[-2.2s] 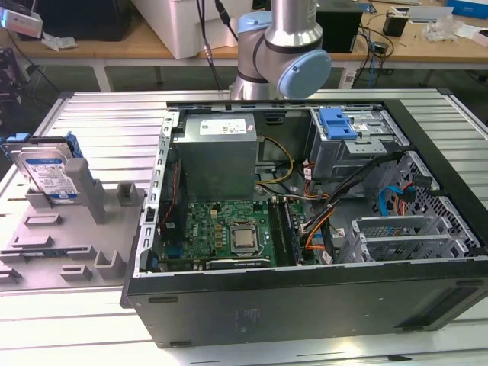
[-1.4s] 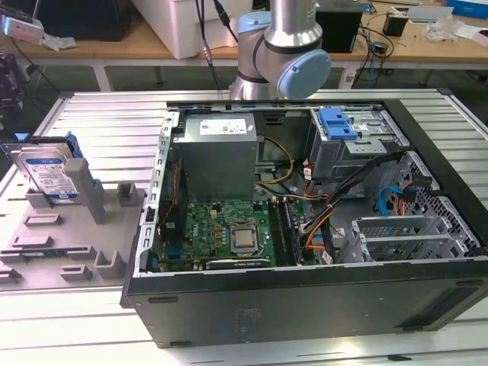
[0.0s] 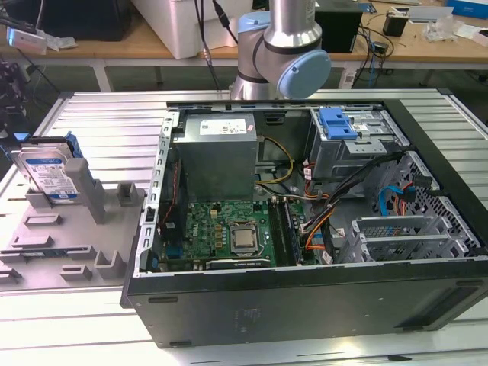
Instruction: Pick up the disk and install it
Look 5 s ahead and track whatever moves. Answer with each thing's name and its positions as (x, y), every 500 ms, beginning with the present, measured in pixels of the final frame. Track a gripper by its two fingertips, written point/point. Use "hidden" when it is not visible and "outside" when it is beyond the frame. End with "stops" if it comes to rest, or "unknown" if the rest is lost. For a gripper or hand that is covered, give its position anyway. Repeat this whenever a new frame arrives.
gripper: (24, 137)/(14, 152) (26, 140)/(16, 155) (27, 142)/(17, 157) (30, 147)/(20, 162) (31, 149)/(22, 164) (32, 151)/(23, 166) (33, 152)/(24, 167) stops

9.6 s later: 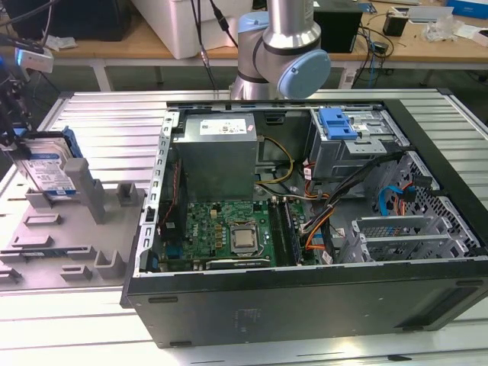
hard disk in blue caddy: (51, 166) (50, 165) (49, 163) (47, 161) (46, 158) (45, 156) (43, 153) (42, 151) (40, 149) (39, 146) (37, 143)
gripper: (29, 152)/(23, 162) (28, 150)/(22, 161) (27, 148)/(20, 159) (26, 147)/(19, 157) (24, 144)/(17, 155) (22, 141)/(15, 152) (21, 139)/(13, 149) (19, 136)/(11, 146) (17, 133)/(9, 143) (15, 131)/(8, 141) (13, 127)/(5, 137)

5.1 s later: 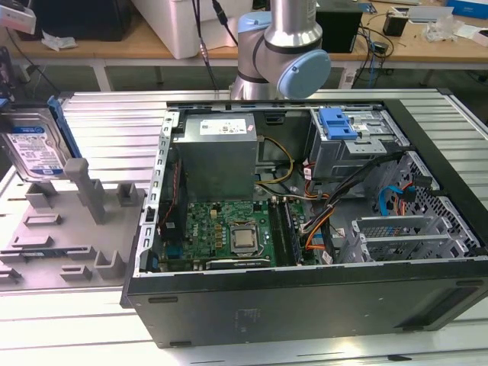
hard disk in blue caddy: (37, 142) (35, 139) (33, 137) (32, 134) (30, 131) (28, 127) (26, 124) (24, 120) (22, 117) (20, 114) (19, 111)
gripper: (13, 126)/(4, 137) (11, 123)/(3, 134) (9, 120)/(0, 131) (7, 117)/outside (4, 113)/outside (1, 109)/outside outside outside outside outside outside

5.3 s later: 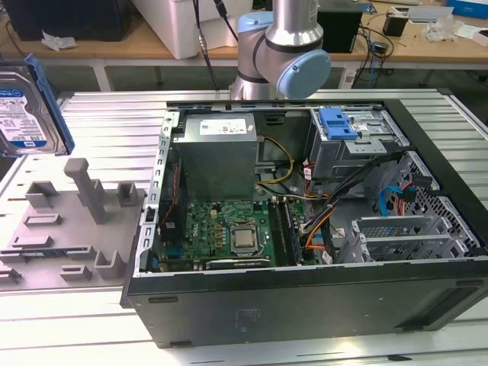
hard disk in blue caddy: (18, 109) (16, 105) (14, 102) (13, 99) (11, 95) (8, 91) (6, 87) (4, 82) (2, 78) stops

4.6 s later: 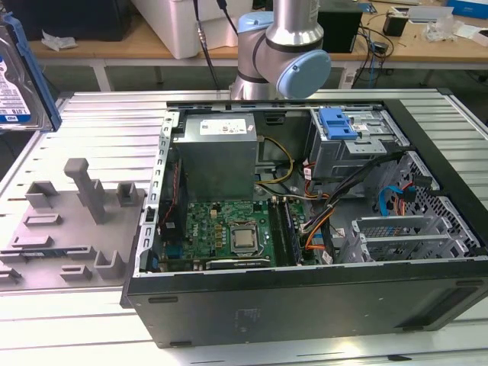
hard disk in blue caddy: (2, 78) (5, 78) (8, 77) (11, 77) (13, 77) (19, 76) (27, 75) (34, 75) (41, 74) (48, 73) (58, 73)
gripper: outside outside outside outside outside outside outside outside (6, 51)/outside (15, 50)/(4, 58) (25, 49)/(15, 57)

